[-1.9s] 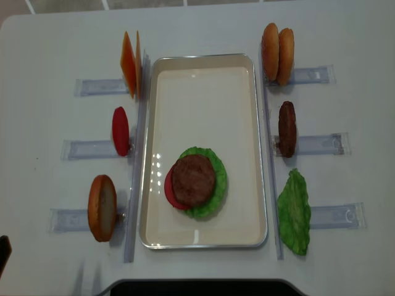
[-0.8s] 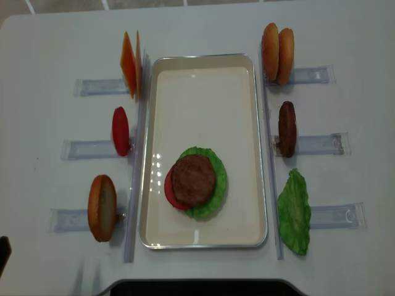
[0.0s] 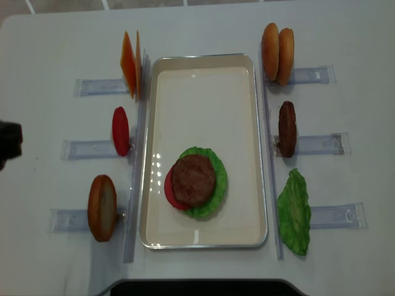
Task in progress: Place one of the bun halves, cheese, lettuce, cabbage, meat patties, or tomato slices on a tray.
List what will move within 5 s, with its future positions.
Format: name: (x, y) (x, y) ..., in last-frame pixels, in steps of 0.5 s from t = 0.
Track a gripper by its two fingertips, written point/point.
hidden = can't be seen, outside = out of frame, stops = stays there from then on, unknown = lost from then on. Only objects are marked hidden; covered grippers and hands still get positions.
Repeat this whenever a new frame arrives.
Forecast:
black robot gripper: (20, 153)/(20, 139) (40, 50)/(63, 50) (65, 44)/(86, 44) (89, 37)/(109, 38) (128, 45)/(147, 46) (129, 52)/(149, 54) (123, 46)/(142, 47) (125, 51)/(144, 52) (129, 59)/(147, 61) (130, 63)/(148, 65) (134, 66)/(142, 67)

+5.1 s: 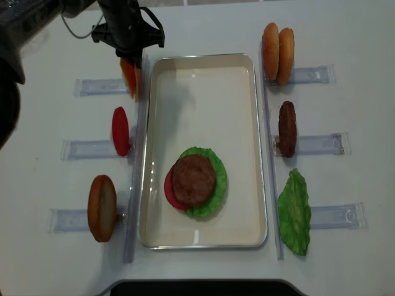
orange cheese slice: (138, 67) (138, 66) (139, 27) (141, 24) (155, 19) (131, 74) (121, 126) (145, 138) (172, 140) (181, 142) (184, 145)
black robot gripper: (135, 67)/(140, 68) (136, 67)/(141, 68) (135, 25)/(139, 26) (137, 21)/(142, 22) (150, 14)/(155, 15) (127, 72)/(131, 72) (117, 130)/(121, 128) (141, 146)/(144, 144) (167, 149)/(170, 145) (172, 149)/(176, 145) (174, 152)/(178, 147)

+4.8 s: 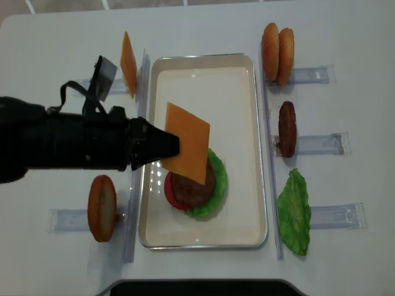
orange cheese slice: (186, 143) (182, 149) (181, 152) (187, 165) (185, 170) (184, 171) (186, 175) (189, 178) (189, 178) (189, 177) (187, 182)
black robot gripper: (176, 150)/(179, 145) (172, 155)/(175, 151) (172, 158)/(175, 154) (177, 169)/(180, 164) (175, 173)/(178, 169) (175, 175)/(178, 171) (177, 178)/(180, 174) (179, 180)/(182, 176) (177, 182)/(184, 173) (174, 179)/(185, 166) (172, 188)/(184, 174)

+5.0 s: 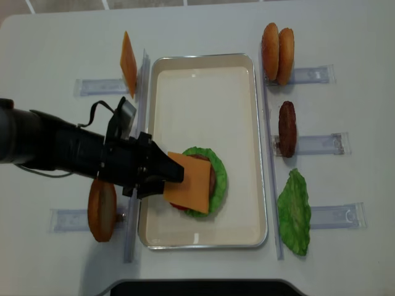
orange cheese slice: (187, 183) (183, 177) (182, 176) (183, 178) stops
black robot gripper: (172, 189)/(184, 175) (165, 177)/(179, 164) (162, 174)/(176, 162) (160, 179)/(175, 167) (158, 184)/(172, 172) (152, 185)/(166, 175) (136, 141)/(151, 136) (87, 112)/(103, 109) (53, 128)/(65, 121) (27, 153)/(32, 140) (11, 213)/(14, 183)

